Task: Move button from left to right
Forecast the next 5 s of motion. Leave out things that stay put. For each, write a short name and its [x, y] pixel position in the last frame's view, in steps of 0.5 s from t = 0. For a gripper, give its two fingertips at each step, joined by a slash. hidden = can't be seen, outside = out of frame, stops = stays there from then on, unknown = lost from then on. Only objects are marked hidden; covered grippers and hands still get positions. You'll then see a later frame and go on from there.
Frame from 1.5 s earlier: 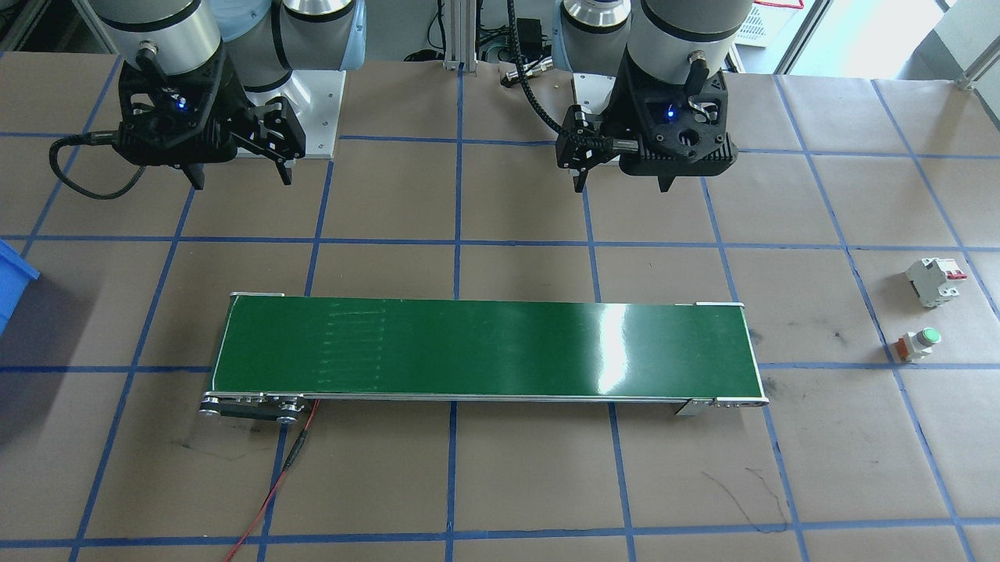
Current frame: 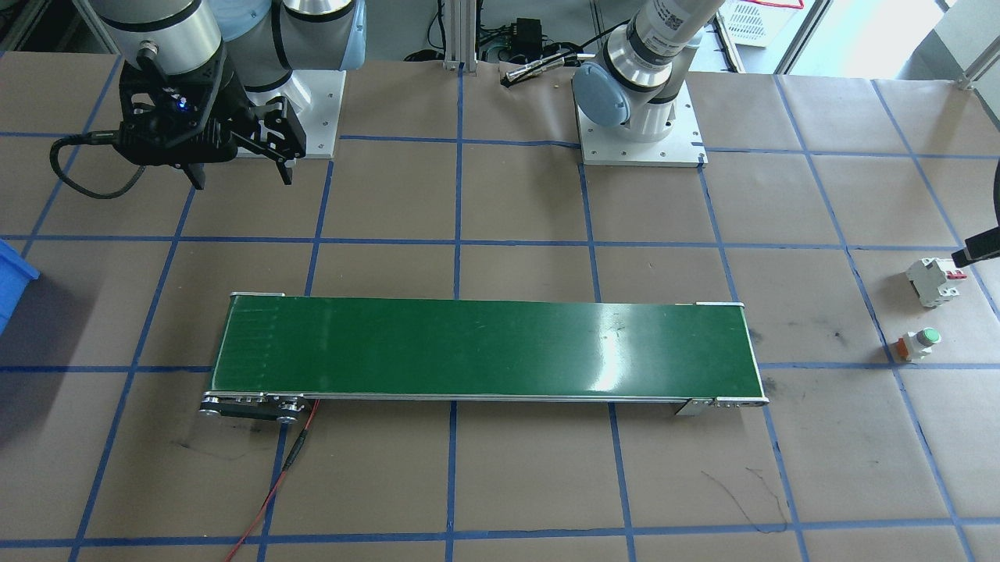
green push button with white and orange base: [919, 343] [919, 343] [919, 343] [919, 343] [919, 343] [911, 339] [897, 330] [884, 322] [816, 322] [710, 328] [676, 329]
right gripper: [955, 259]/[998, 289] [942, 283]/[970, 307] [928, 307]/[940, 326] [915, 329]/[911, 343] [908, 327]/[904, 340] [897, 322]/[898, 334] [884, 314]/[893, 327] [871, 306]/[887, 319] [805, 307]/[825, 322] [700, 315]/[723, 333] [667, 317]/[690, 336]

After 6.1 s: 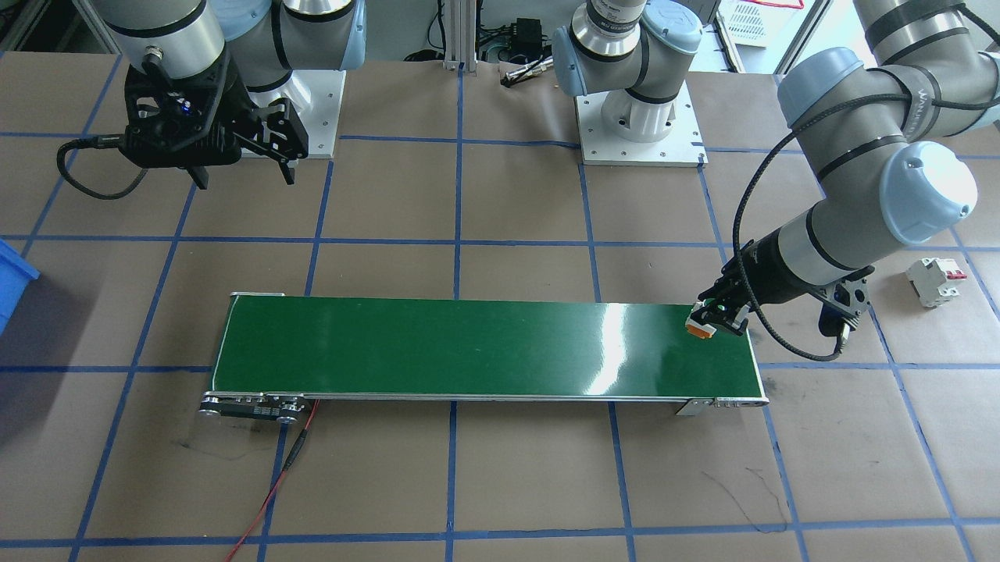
green push button with white and orange base: [703, 323] [698, 329] [693, 336] [675, 335] [657, 334] [635, 334] [607, 333] [578, 333] [538, 333] [500, 332] [474, 331]
left gripper: [203, 187]/[291, 183] [203, 187]/[291, 183] [203, 187]/[291, 183] [204, 188]/[291, 183] [205, 188]/[292, 184] [220, 205]/[297, 199] [265, 260]/[314, 250] [311, 315]/[330, 301] [327, 326]/[339, 310] stops
right gripper: [695, 312]/[716, 331] [691, 316]/[709, 336] [688, 320]/[702, 342] [695, 312]/[704, 348] [701, 304]/[706, 353] [707, 297]/[721, 349] [710, 293]/[765, 320] [714, 289]/[810, 292] [661, 224]/[752, 217] [613, 171]/[694, 162] [597, 166]/[677, 160]

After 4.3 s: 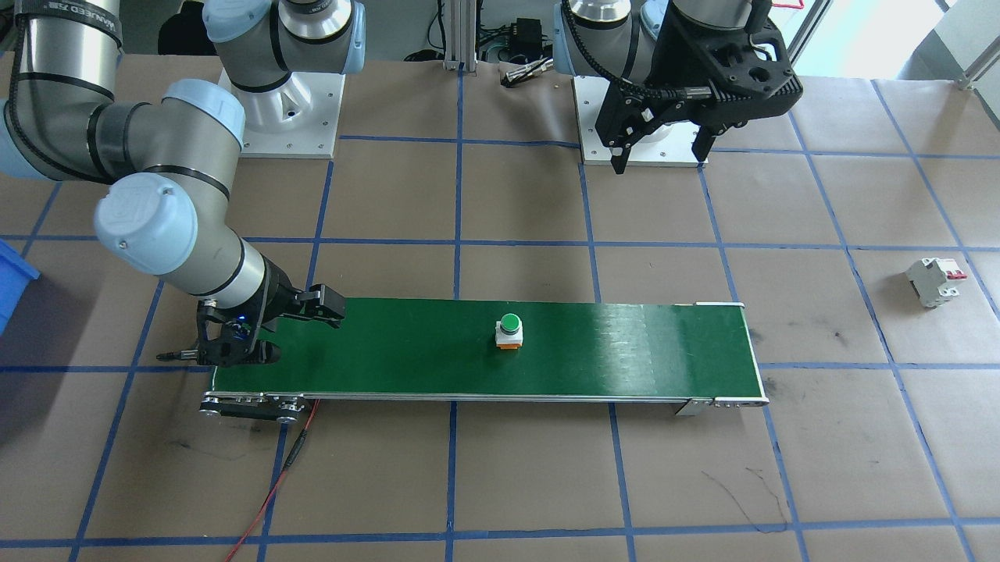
green push button with white and orange base: [509, 333] [483, 331] [452, 331] [417, 330] [381, 330] [349, 329] [318, 330] [260, 335] [203, 341] hidden hidden
left gripper: [334, 326]/[344, 311] [334, 325]/[341, 312] [338, 327]/[343, 314] [345, 330]/[350, 316] [352, 334]/[358, 319] [348, 337]/[354, 319] [332, 339]/[338, 319] [272, 343]/[281, 320] [213, 346]/[225, 321] outside outside
right gripper: [619, 173]/[700, 162] [603, 168]/[683, 160] [597, 164]/[678, 158] [601, 161]/[683, 157] [605, 159]/[688, 155] stops

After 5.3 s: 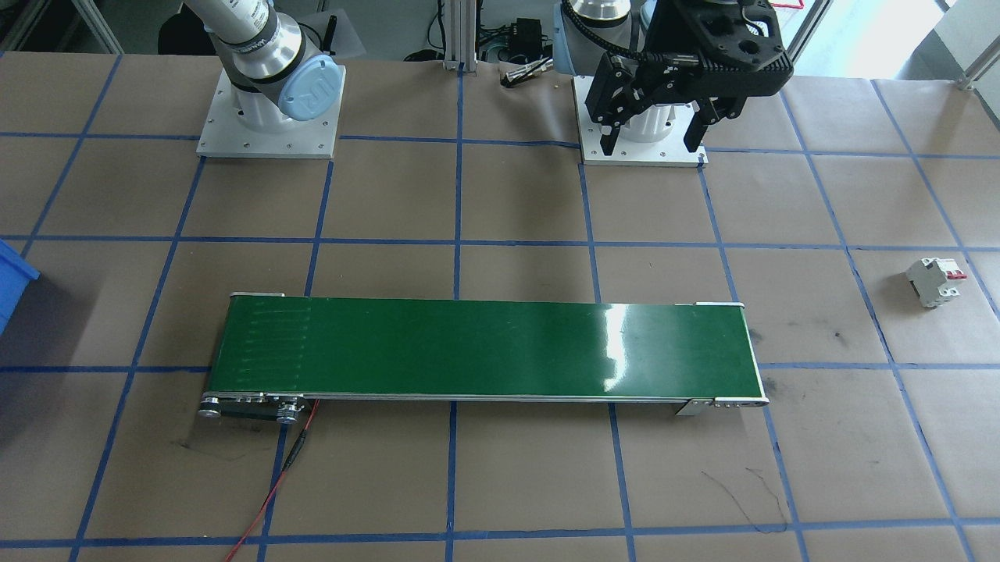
left gripper: outside outside outside outside outside [4, 190]/[14, 178] [67, 190]/[148, 175] [140, 190]/[232, 183] [188, 189]/[279, 189] stops

